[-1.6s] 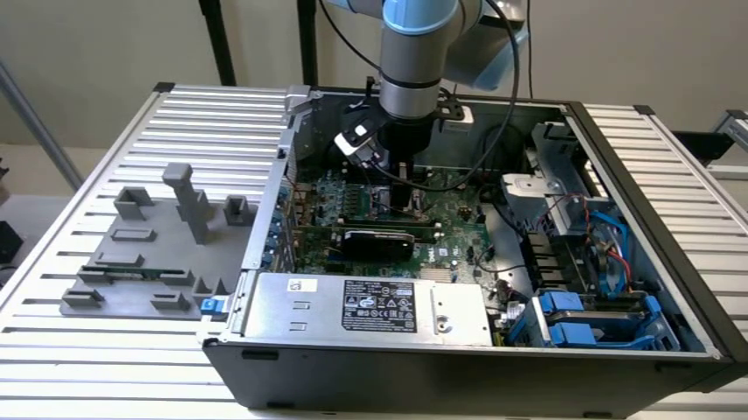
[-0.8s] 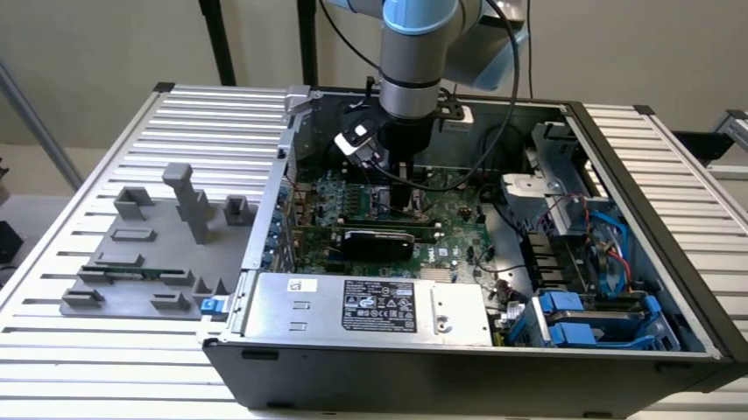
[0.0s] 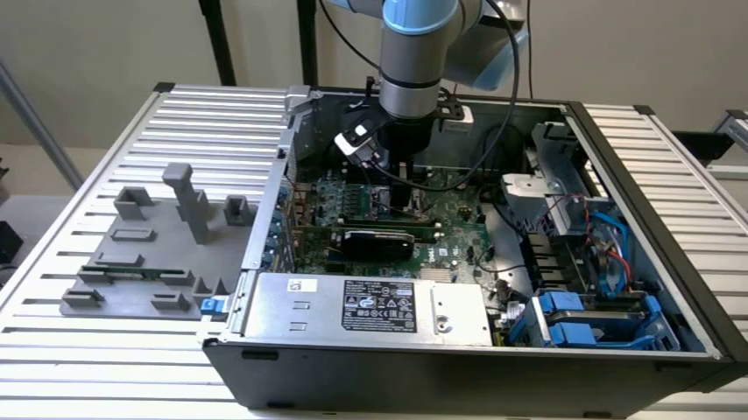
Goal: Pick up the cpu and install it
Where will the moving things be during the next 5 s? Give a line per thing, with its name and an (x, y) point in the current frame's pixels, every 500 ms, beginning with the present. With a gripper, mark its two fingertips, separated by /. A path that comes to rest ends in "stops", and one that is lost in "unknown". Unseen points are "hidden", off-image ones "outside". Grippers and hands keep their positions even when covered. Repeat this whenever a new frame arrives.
gripper: (396, 214)/(396, 191) (396, 213)/(396, 191) (396, 213)/(396, 191) (396, 213)/(396, 190) (396, 211)/(396, 189) (397, 209)/(396, 186) (397, 205)/(396, 188) (397, 199)/(397, 192) stops

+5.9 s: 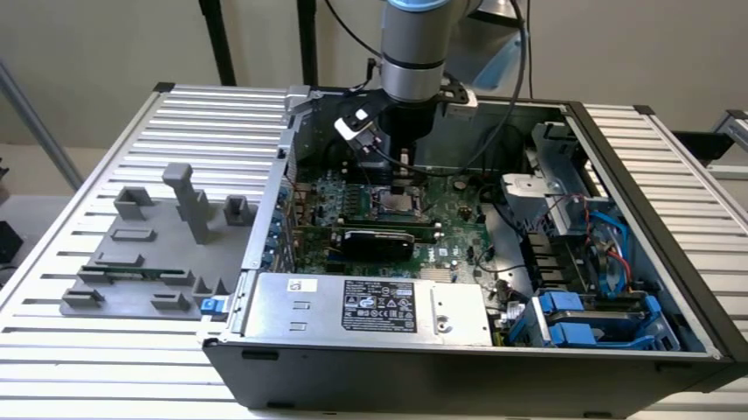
gripper: (397, 193)/(397, 193) (401, 189)/(401, 189) (413, 184)/(413, 184) (427, 176)/(427, 175) (440, 172)/(440, 172) (454, 172)/(454, 172) (461, 174)/(461, 174) (460, 179)/(460, 179) (458, 183)/(458, 183) (452, 183)/(452, 183) (441, 183)/(441, 182)

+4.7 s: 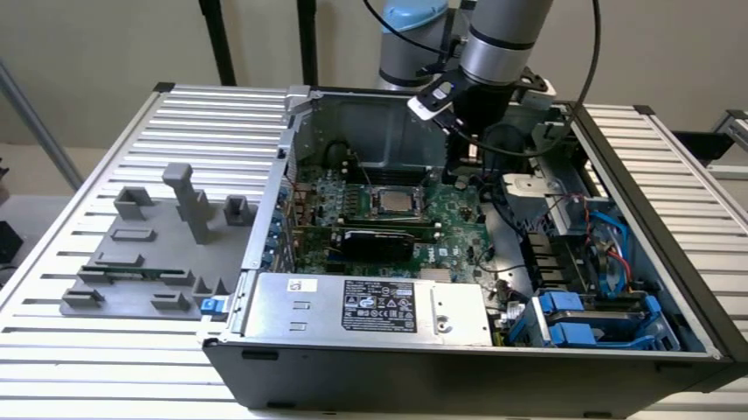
metal CPU socket retention plate: (422, 187) (417, 187) (413, 187) (401, 196) (396, 199) stops
gripper: (448, 183)/(448, 183) (437, 182)/(437, 182) (425, 182)/(425, 182) (412, 181)/(412, 181) (399, 181)/(399, 181) (385, 182)/(385, 181) (379, 185)/(379, 185) (377, 189)/(377, 189) (375, 193)/(375, 193) (374, 197)/(374, 197) (373, 200)/(373, 200)

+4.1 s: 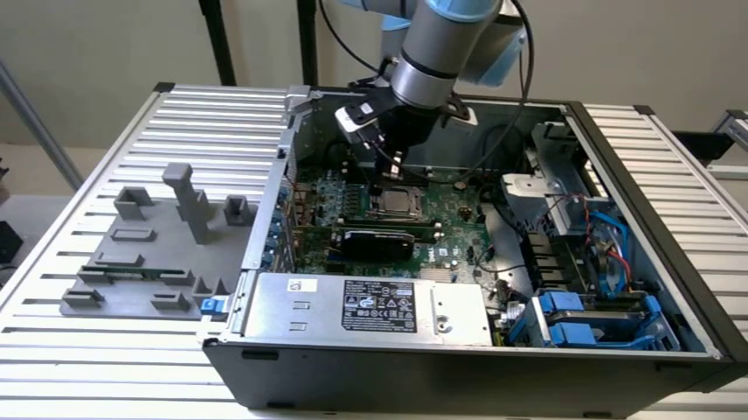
gripper: (375, 194)/(375, 194) (373, 198)/(373, 198) (373, 200)/(373, 200) (372, 202)/(372, 202) (372, 200)/(372, 199) (370, 191)/(370, 191) (362, 187)/(362, 187) (349, 186)/(349, 186) (342, 186)/(342, 185) stops

